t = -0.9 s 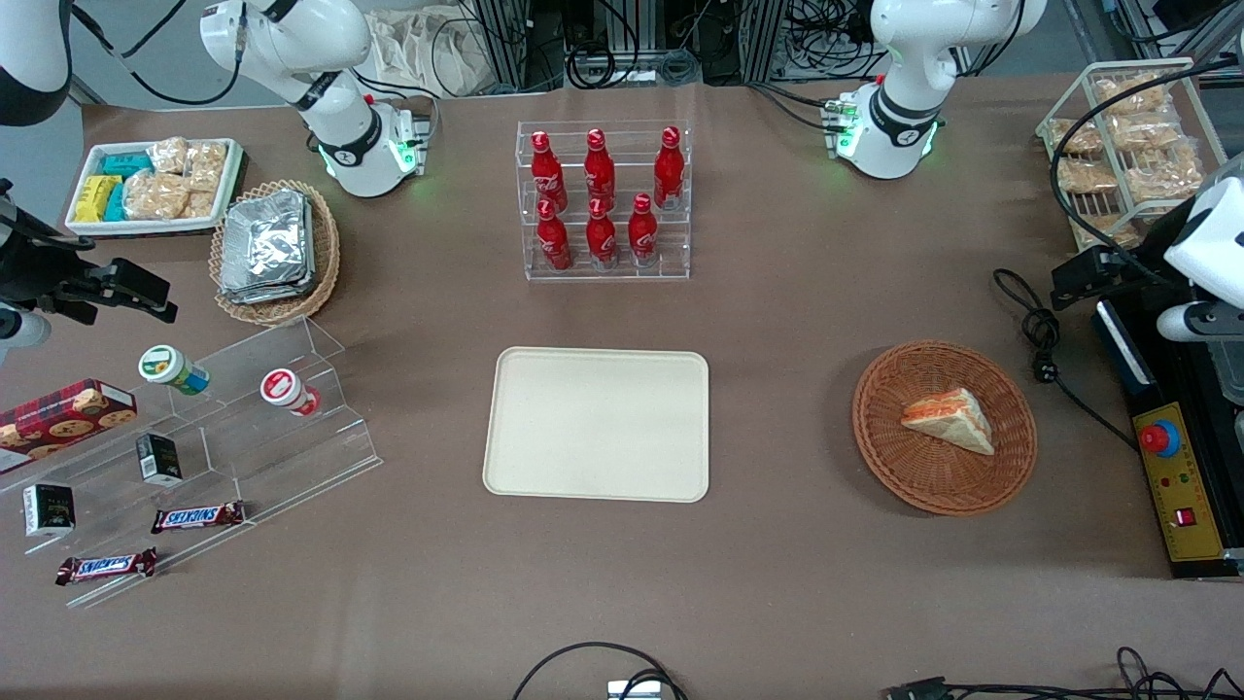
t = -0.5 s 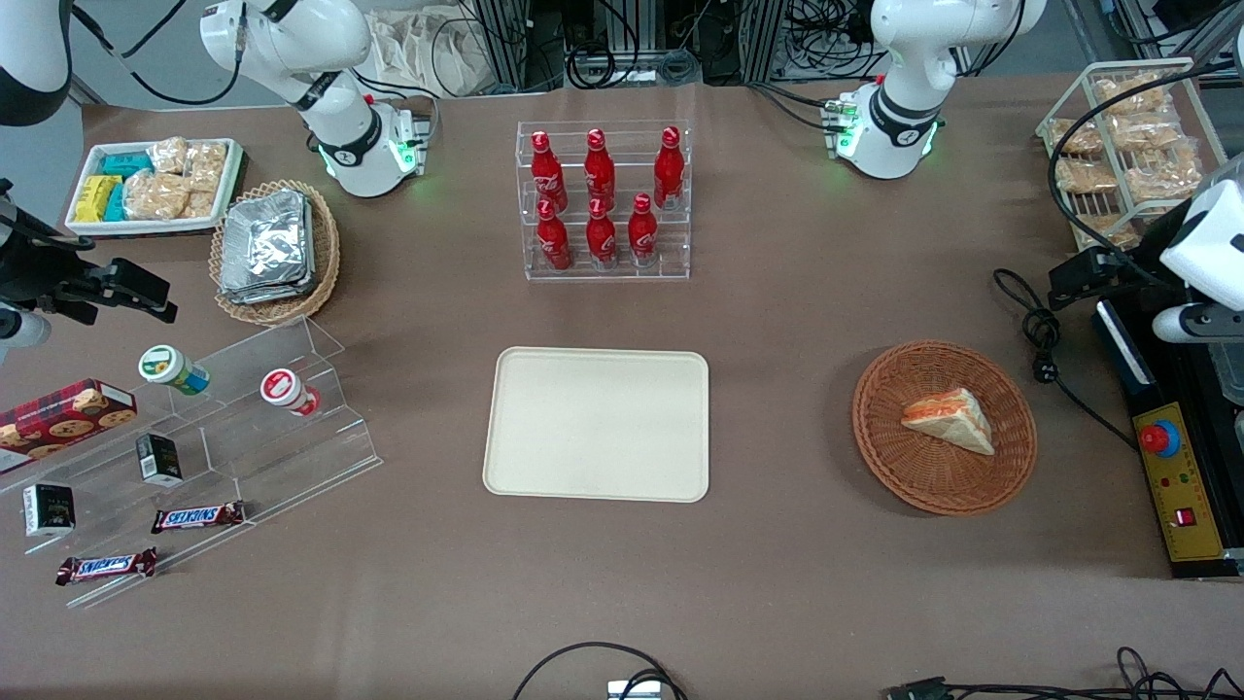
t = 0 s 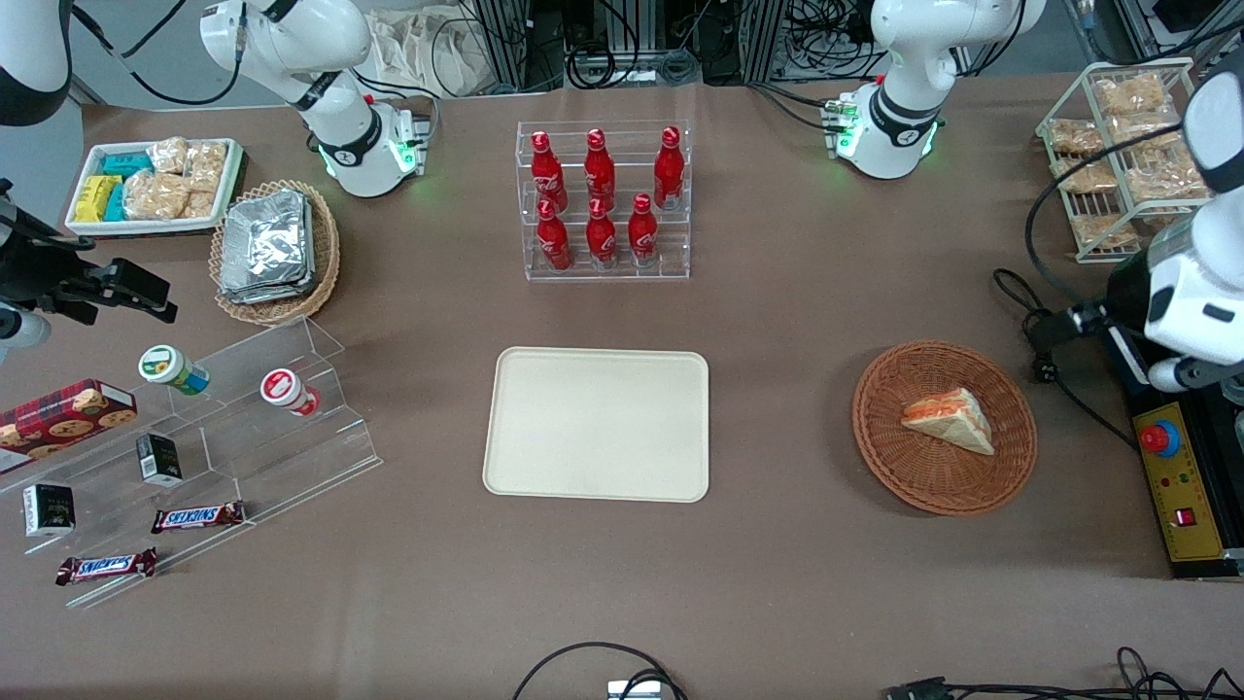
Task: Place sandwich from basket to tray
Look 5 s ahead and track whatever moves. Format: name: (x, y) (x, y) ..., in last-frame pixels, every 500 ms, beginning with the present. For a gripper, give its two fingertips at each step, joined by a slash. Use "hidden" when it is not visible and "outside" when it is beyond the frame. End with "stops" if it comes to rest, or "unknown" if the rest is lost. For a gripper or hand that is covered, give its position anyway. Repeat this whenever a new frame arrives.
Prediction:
wrapped triangular sandwich: (949, 418) (949, 418) (949, 418) (949, 418) (950, 422) (972, 414) (950, 387) (905, 353) (803, 360) (716, 408) (687, 430)
gripper: (1035, 343)/(1102, 318) (993, 405)/(1023, 357) (963, 429)/(981, 381) (950, 438)/(966, 393) (953, 430)/(960, 409) (975, 415)/(981, 407) (1021, 363)/(1033, 359) (974, 324)/(989, 321) (793, 318)/(806, 319) (705, 377)/(717, 379) (683, 409)/(693, 410)

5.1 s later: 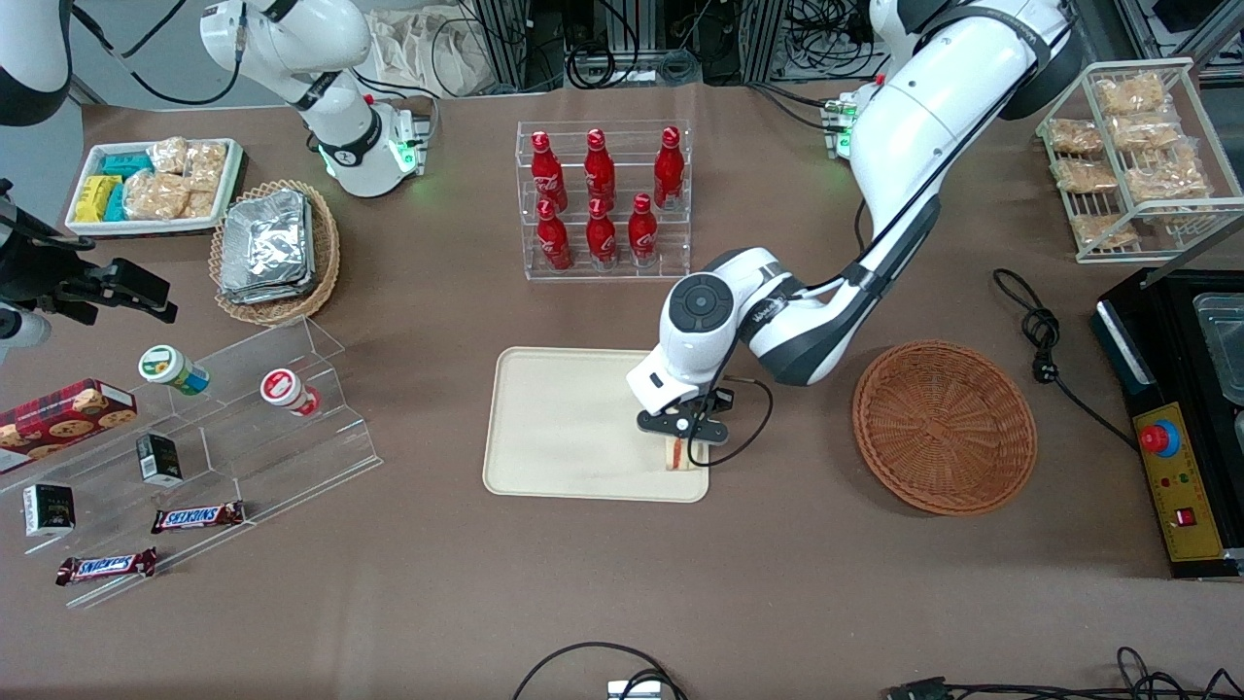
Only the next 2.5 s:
gripper: (681, 412)/(690, 413) (659, 418)/(694, 423) (666, 430)/(723, 432) (765, 406)/(830, 400) (930, 364)/(1003, 367) (992, 322)/(1072, 324)

